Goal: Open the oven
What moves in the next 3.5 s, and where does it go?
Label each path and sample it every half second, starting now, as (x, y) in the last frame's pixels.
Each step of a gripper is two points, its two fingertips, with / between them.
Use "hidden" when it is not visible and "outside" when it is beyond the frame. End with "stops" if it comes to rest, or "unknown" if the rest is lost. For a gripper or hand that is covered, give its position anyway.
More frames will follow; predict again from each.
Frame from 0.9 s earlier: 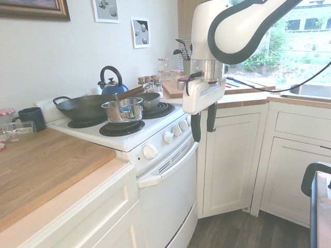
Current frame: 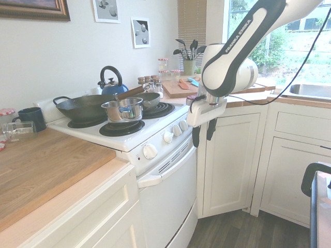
robot gripper: (196, 147)/(208, 140) (175, 156)/(187, 150) (172, 163)/(184, 156) (175, 153)/(187, 147) (184, 178)/(195, 169) (174, 159)/(186, 152) (174, 166)/(185, 158) (189, 175)/(198, 166)

